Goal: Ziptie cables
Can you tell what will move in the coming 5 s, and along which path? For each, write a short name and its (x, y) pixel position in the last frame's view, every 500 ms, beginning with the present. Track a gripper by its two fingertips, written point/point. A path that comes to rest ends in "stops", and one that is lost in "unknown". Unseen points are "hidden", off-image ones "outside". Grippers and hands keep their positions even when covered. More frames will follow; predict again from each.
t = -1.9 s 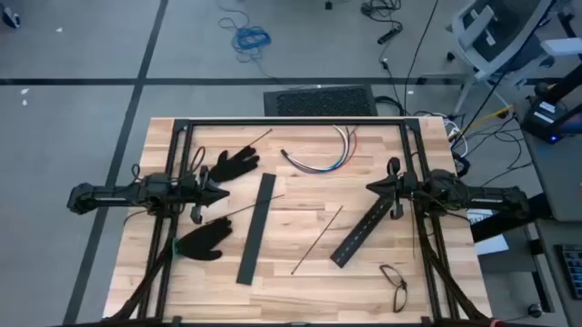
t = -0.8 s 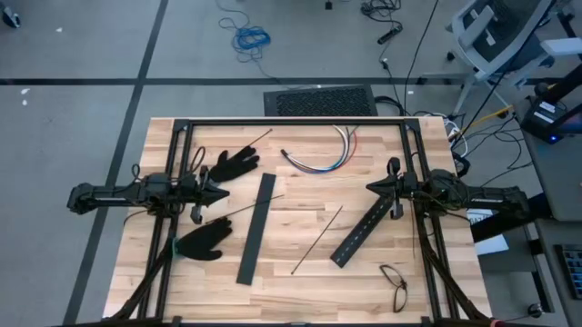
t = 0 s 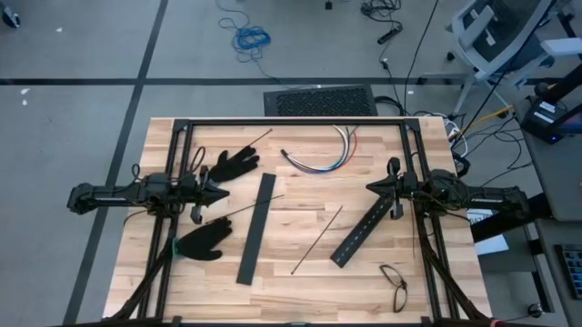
robot's left gripper: (231, 196)/(231, 196) (231, 196)/(231, 196) (231, 196)/(231, 196) (231, 196)/(231, 196) (231, 196)/(231, 196) (231, 196)/(231, 196) (231, 196)/(231, 196) (231, 196)/(231, 196) (231, 195)/(231, 195) (230, 189)/(230, 189) (243, 165)/(243, 165)
robot's right gripper: (365, 185)/(365, 185) (365, 185)/(365, 185) (365, 185)/(365, 185) (365, 185)/(365, 185) (365, 185)/(365, 185) (365, 185)/(365, 185) (369, 181)/(369, 181) (385, 134)/(385, 134) (320, 161)/(320, 161) (325, 149)/(325, 149) (329, 133)/(329, 133)

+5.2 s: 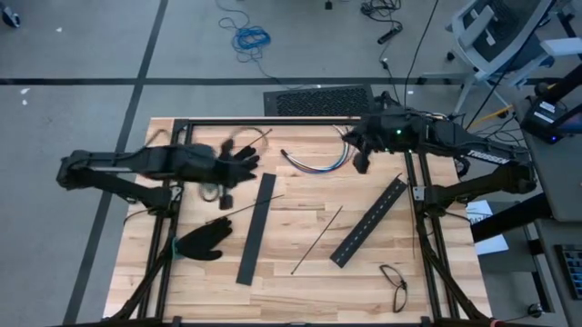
black zip tie: (317, 240) (317, 240) (317, 240) (317, 240) (317, 240) (317, 240) (317, 240) (317, 240) (314, 237) (308, 233) (309, 214)
robot's left gripper: (256, 178)/(256, 178) (256, 195)/(256, 195) (240, 187)/(241, 188) (249, 197)/(251, 200) (255, 196)/(256, 199) (255, 196)/(256, 198) (255, 196)/(256, 198) (259, 205)/(261, 207) (265, 210)/(267, 212) (266, 210)/(268, 212) (267, 205)/(268, 207)
robot's right gripper: (345, 141)/(345, 141) (357, 180)/(357, 180) (333, 204)/(335, 201) (342, 224)/(344, 221) (344, 227)/(343, 222) (345, 216)/(341, 205) (333, 217)/(330, 209) (336, 223)/(333, 215) (333, 222)/(332, 218) (330, 221)/(330, 221) (333, 213)/(333, 213)

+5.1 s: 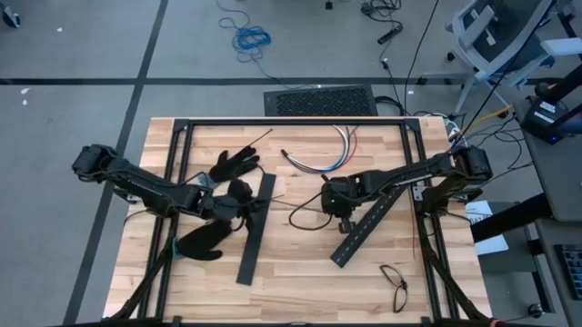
black zip tie: (310, 209) (312, 209) (312, 210) (312, 210) (310, 210) (316, 206) (322, 192) (314, 145) (292, 128) (293, 144) (293, 159)
robot's left gripper: (266, 200)/(268, 203) (258, 190)/(260, 193) (258, 195)/(260, 197) (258, 195)/(260, 198) (259, 195)/(260, 198) (254, 184)/(256, 187) (251, 177)/(253, 180) (253, 162)/(255, 165) (237, 150)/(239, 152) (248, 171)/(247, 172) (258, 194)/(259, 187)
robot's right gripper: (332, 212)/(332, 212) (312, 207)/(313, 200) (285, 206)/(286, 197) (287, 206)/(290, 198) (290, 209)/(290, 209) (294, 206)/(294, 206) (295, 173)/(295, 173) (294, 117)/(294, 117) (293, 102)/(293, 102) (297, 119)/(297, 119) (292, 138)/(292, 138)

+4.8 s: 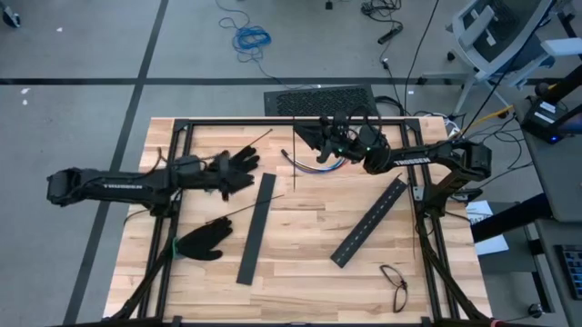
black zip tie: (294, 153) (291, 168) (274, 164) (269, 164) (265, 156) (259, 153) (260, 155) (260, 156) (257, 153) (269, 158) (274, 152)
robot's left gripper: (255, 185)/(256, 179) (266, 180)/(266, 172) (271, 184)/(271, 175) (262, 182)/(263, 174) (265, 169)/(264, 160) (265, 162)/(262, 153) (264, 161)/(262, 153) (264, 174)/(264, 167) (258, 160)/(258, 154) (259, 174)/(258, 181) (258, 183)/(256, 188)
robot's right gripper: (294, 128)/(294, 128) (288, 148)/(288, 148) (267, 153)/(267, 153) (263, 155)/(263, 155) (259, 150)/(259, 150) (250, 149)/(250, 149) (247, 149)/(247, 149) (249, 146)/(249, 146) (250, 147)/(250, 147) (261, 138)/(261, 138) (264, 124)/(264, 124)

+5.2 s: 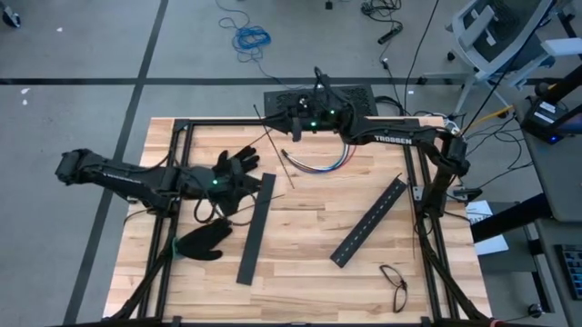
black zip tie: (274, 146) (268, 151) (263, 153) (261, 153) (261, 153) (262, 153) (262, 153) (263, 154) (262, 154) (260, 153) (255, 162)
robot's left gripper: (264, 182)/(262, 187) (270, 186)/(268, 189) (274, 183)/(271, 185) (274, 185)/(272, 188) (274, 190)/(272, 193) (273, 188)/(272, 190) (273, 188)/(273, 188) (276, 184)/(276, 184) (274, 188)/(274, 188) (262, 165)/(262, 165) (264, 172)/(264, 172)
robot's right gripper: (262, 120)/(262, 120) (260, 117)/(260, 117) (256, 121)/(256, 121) (255, 119)/(255, 119) (256, 118)/(256, 118) (256, 117)/(256, 117) (254, 123)/(254, 123) (254, 128)/(254, 128) (257, 127)/(257, 127) (262, 121)/(262, 121) (279, 106)/(279, 105)

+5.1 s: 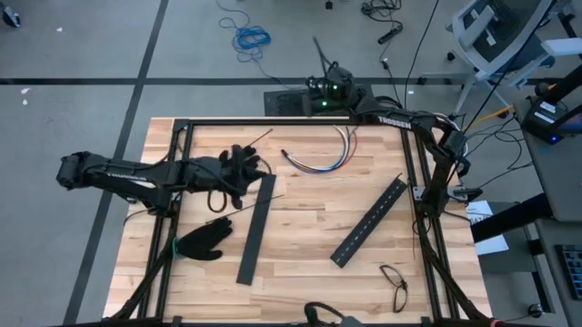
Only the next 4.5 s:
black zip tie: (254, 164) (258, 171) (263, 174) (266, 174) (266, 174) (266, 174) (266, 173) (266, 172) (265, 169) (263, 167)
robot's left gripper: (266, 176)/(266, 176) (273, 187)/(273, 187) (275, 198)/(275, 198) (277, 201)/(277, 201) (277, 201)/(277, 201) (276, 200)/(276, 200) (276, 202)/(276, 202) (276, 199)/(276, 199) stops
robot's right gripper: (279, 112)/(280, 113) (275, 145)/(280, 148) (271, 139)/(274, 145) (259, 138)/(260, 146) (256, 140)/(256, 146) (255, 144)/(256, 147) (255, 144)/(256, 146) (256, 145)/(256, 145) (255, 148)/(255, 148) (255, 152)/(255, 152)

